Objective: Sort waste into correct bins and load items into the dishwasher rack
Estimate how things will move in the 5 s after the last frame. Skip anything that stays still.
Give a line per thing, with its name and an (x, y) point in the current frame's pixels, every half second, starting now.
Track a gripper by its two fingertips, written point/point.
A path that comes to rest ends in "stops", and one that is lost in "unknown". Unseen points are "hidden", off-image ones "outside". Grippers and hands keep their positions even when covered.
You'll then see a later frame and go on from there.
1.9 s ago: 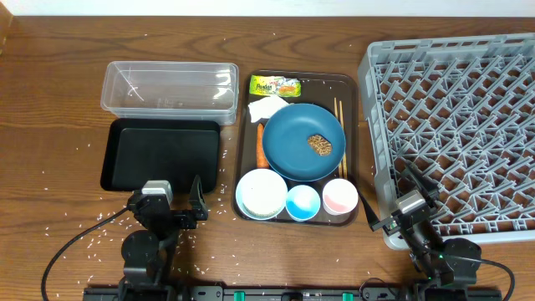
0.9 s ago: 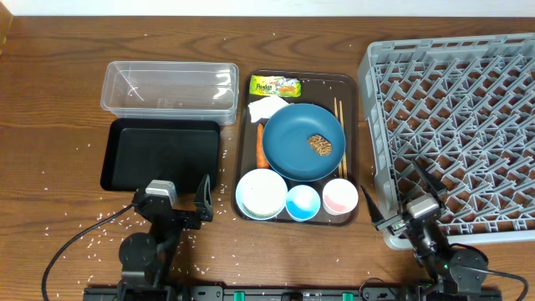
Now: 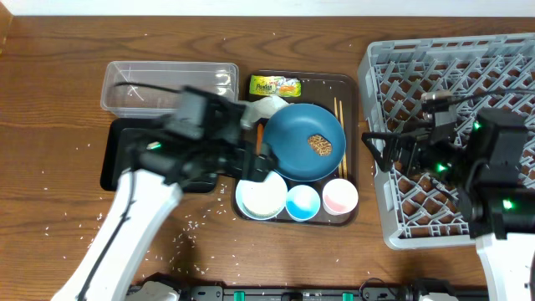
light blue cup: (303, 202) (303, 202) (302, 202) (295, 179) (302, 146) (334, 139) (361, 122) (486, 149) (513, 162) (506, 168) (500, 156)
robot's left gripper: (243, 159)/(281, 166) (268, 175)/(299, 188) (283, 193)/(293, 198) (280, 191)/(280, 191) (283, 134)/(284, 134) (305, 143)/(305, 143) (284, 125)/(307, 135) (275, 121)/(301, 129) stops
robot's right gripper: (366, 134)/(401, 128) (399, 138)/(434, 154) (399, 143)/(434, 160) (399, 142)/(434, 159) (363, 150)/(377, 134) (333, 175)/(331, 145) (347, 146)/(353, 132) (502, 142)/(507, 160) (517, 166)/(513, 186) (520, 155)/(508, 182) outside/(526, 174)

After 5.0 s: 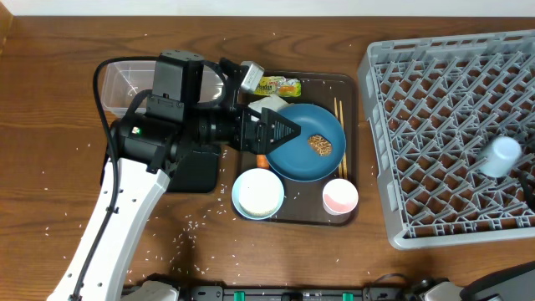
pink cup: (340, 196) (337, 199) (334, 201) (331, 198) (324, 177) (318, 156) (336, 132) (453, 103) (533, 131) hidden hidden
robot's left gripper: (272, 124)/(299, 130) (273, 149)/(311, 170) (310, 179)/(334, 196) (316, 195)/(317, 196) (283, 119)/(284, 119) (305, 132)/(306, 133) (301, 127)/(312, 137) (287, 116)/(303, 125) (286, 120)/(303, 127) (284, 120)/(302, 127) (269, 124)/(298, 130)
robot's right gripper: outside/(526, 174) (490, 117)/(500, 140) (482, 124)/(499, 150) (482, 125)/(501, 151) (410, 129)/(429, 127) (330, 164)/(337, 128) (322, 161)/(326, 137) (455, 115)/(474, 123) outside outside outside

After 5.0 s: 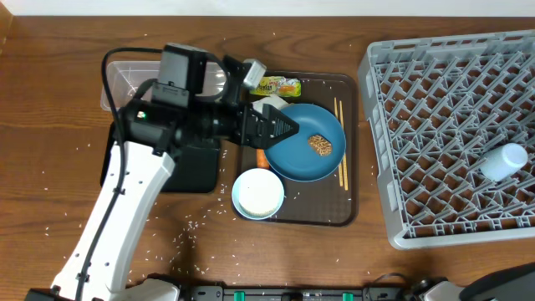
dark blue plate: (303, 142) (303, 142) (303, 142) (306, 147) (284, 146) (230, 147) (166, 145) (151, 133) (151, 129) (153, 130) (171, 130)
brown food scrap: (319, 145) (319, 145) (319, 145) (323, 148) (302, 145) (270, 138) hidden hidden hidden hidden hidden
robot's left gripper: (269, 124)/(298, 130) (238, 132)/(275, 140) (255, 144)/(274, 147) (271, 146)/(272, 146) (254, 145)/(255, 146) (174, 141)/(175, 141) (139, 129)/(140, 129) (136, 121)/(137, 121) (139, 119)/(140, 119) (141, 119)/(142, 119) (143, 121)/(144, 121)
robot's right gripper: outside (435, 109)/(459, 128) (437, 111)/(466, 131) stops

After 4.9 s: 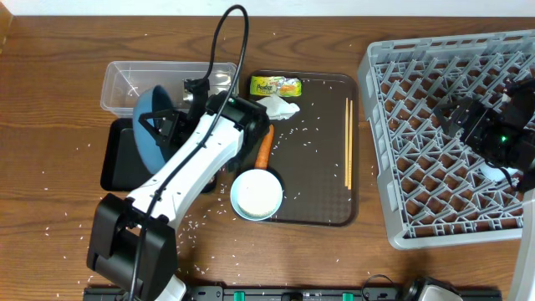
dark blue plate: (155, 130) (234, 127) (301, 126) (349, 114) (486, 47) (504, 60) (503, 86) (474, 98) (468, 103) (435, 114) (435, 114)
robot's left gripper: (143, 119)/(144, 119) (173, 107)/(175, 107) (253, 111)/(254, 111) (251, 105)/(283, 112) (248, 105)/(285, 113) (246, 112)/(283, 120) (245, 112)/(284, 121) (232, 115)/(273, 126) (228, 119)/(269, 130) (223, 122)/(264, 134) (185, 129)/(228, 137)
robot's right gripper: (437, 109)/(468, 130) (415, 111)/(444, 121) (348, 123)/(376, 115) (368, 106)/(368, 106) outside outside (505, 68)/(531, 58) (449, 83)/(487, 65) (449, 93)/(496, 78) (371, 101)/(410, 90) (336, 132)/(356, 133)

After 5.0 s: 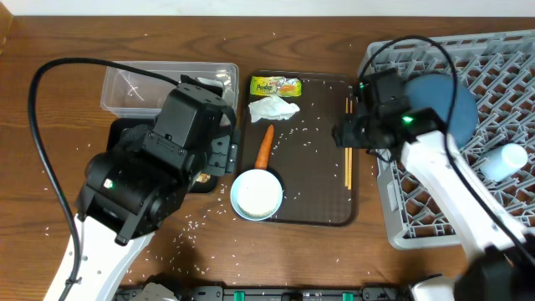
wooden chopstick: (346, 142) (346, 142) (339, 140) (354, 137) (384, 134) (390, 134) hidden hidden hidden hidden (390, 134)
wooden chopstick: (350, 145) (350, 145) (350, 145) (350, 145) (350, 145) (350, 145) (350, 145) (347, 141) (343, 137) (395, 105) (390, 129)
robot's right gripper: (336, 132)/(356, 133) (334, 145)/(347, 147) (338, 146)/(338, 146) (370, 121)/(370, 121) (381, 128)/(398, 124) (343, 136)/(359, 135) (340, 145)/(355, 147) (343, 148)/(345, 148) (345, 138)/(345, 138) (407, 106)/(407, 106) (366, 112)/(387, 105)

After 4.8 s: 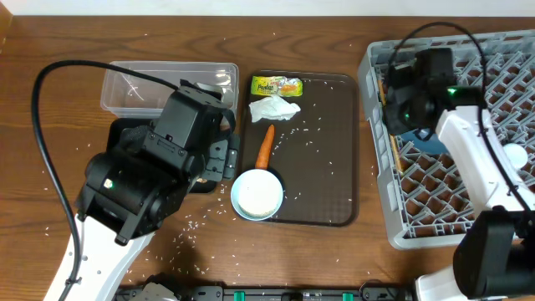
crumpled white napkin: (272, 108) (272, 108) (272, 108) hidden hidden (275, 100) (214, 99) (201, 99) stops
yellow-green snack wrapper: (277, 86) (277, 86) (277, 86) (277, 86) (277, 86) (277, 86) (277, 86) (277, 86) (285, 87) (277, 88) (229, 87)
robot's left gripper: (180, 135)/(227, 144) (192, 130)/(238, 139) (240, 91)/(278, 107) (272, 109)/(298, 129) (284, 126)/(284, 127) (249, 94)/(250, 94) (201, 78)/(224, 87) (269, 73)/(293, 88) (297, 91)/(299, 92) (286, 85)/(287, 85) (216, 80)/(217, 81)
robot's right gripper: (382, 118)/(397, 113) (327, 99)/(347, 92) (397, 90)/(429, 97) (445, 107)/(484, 123) (442, 111)/(482, 127) (442, 112)/(481, 128) (442, 113)/(482, 128) (441, 113)/(482, 128) (440, 118)/(480, 133) stops

